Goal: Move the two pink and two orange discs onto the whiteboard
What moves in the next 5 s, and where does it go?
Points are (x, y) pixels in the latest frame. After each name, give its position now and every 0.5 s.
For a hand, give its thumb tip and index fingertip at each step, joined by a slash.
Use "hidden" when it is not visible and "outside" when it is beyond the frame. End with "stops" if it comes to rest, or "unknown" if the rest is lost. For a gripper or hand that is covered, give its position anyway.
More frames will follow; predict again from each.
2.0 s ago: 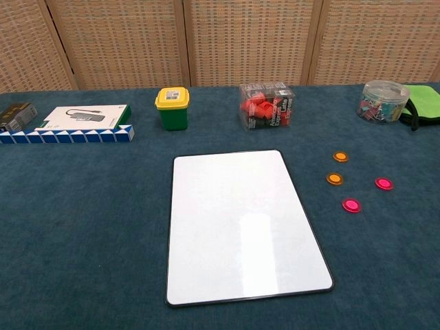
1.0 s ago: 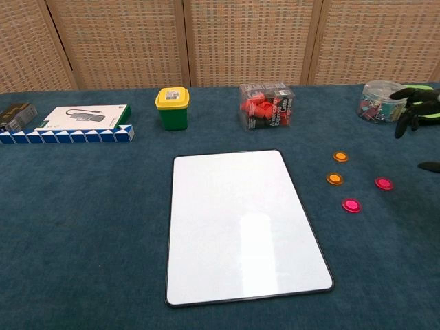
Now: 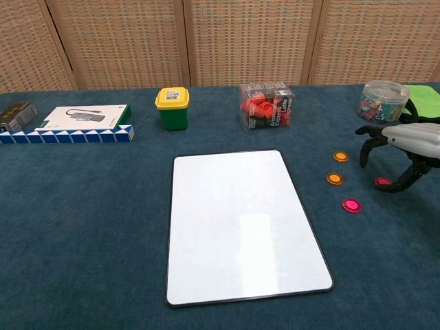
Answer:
pink disc: (384, 184) (385, 184) (383, 183) (347, 169) (269, 157) (234, 180) stops
orange disc: (340, 157) (340, 157) (340, 157) (340, 157) (340, 157) hidden (340, 157) (340, 157) (340, 157) (339, 158) (309, 162)
silver and black robot hand: (377, 188)/(363, 166) (379, 191)/(368, 172) (376, 190)/(376, 177) (341, 177)/(340, 164) (264, 165)/(261, 150) (243, 177)/(234, 156) (310, 144)/(302, 126) (340, 159)/(333, 146) (340, 163)/(334, 149) (337, 165)/(335, 153) (306, 169)/(304, 156)

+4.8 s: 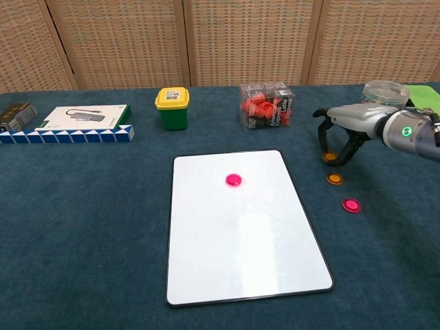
orange disc: (330, 157) (277, 169) (269, 178) stops
orange disc: (335, 179) (335, 179) (335, 179) (335, 179) (335, 179) (335, 179) (329, 177) (315, 177) (274, 185) (273, 192) (275, 196)
silver and black robot hand: (327, 163)/(325, 151) (275, 177)/(272, 164) (277, 175)/(258, 145) (331, 175)/(320, 154) (348, 182)/(337, 163) (342, 187)/(332, 169) (334, 185)/(327, 170) (318, 184)/(313, 171) (278, 194)/(273, 179) (277, 200)/(272, 185) (286, 197)/(269, 172)

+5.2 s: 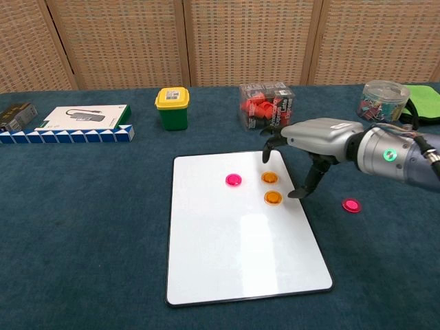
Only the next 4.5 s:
pink disc: (351, 206) (351, 206) (351, 206) (351, 206) (351, 205) (288, 177) (252, 187) (251, 191) (248, 193) (249, 195)
silver and black robot hand: (289, 195)/(265, 162) (337, 204)/(321, 183) (349, 213)/(334, 193) (351, 216)/(340, 198) (346, 214)/(342, 199) (282, 188)/(280, 173) (246, 198)/(245, 184) (246, 202)/(244, 188) (244, 198)/(240, 185) (244, 187)/(239, 174)

